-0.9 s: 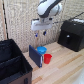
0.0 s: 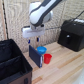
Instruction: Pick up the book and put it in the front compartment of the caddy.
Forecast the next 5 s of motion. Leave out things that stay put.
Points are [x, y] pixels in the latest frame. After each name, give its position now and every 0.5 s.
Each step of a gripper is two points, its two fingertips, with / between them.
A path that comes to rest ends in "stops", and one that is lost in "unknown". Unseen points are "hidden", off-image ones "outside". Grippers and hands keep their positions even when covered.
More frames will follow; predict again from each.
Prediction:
dark blue book: [35, 56] [35, 56] [35, 56] [35, 56] [35, 55] [36, 54] [38, 47] [40, 40] [41, 35] [41, 37] [40, 38]
gripper: [38, 41]/[30, 42] [37, 46]/[29, 48] [37, 50]/[30, 52] [39, 52]/[32, 54] [38, 52]/[33, 54] [35, 49]/[34, 50] [38, 40]/[36, 41] [41, 33]/[39, 34] [44, 29]/[42, 29] [46, 28]/[44, 28] [45, 32]/[43, 32]

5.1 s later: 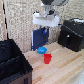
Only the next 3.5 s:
dark blue book: [40, 38] [36, 39] [31, 40] [25, 41] [19, 47] [13, 53] [8, 59] [8, 61]
gripper: [44, 33]/[42, 33] [40, 33]/[39, 33] [36, 33]/[34, 32] [31, 35]/[29, 34] [26, 40]/[24, 39] [20, 43]/[18, 42] [14, 50]/[12, 49] [13, 52]/[12, 51]

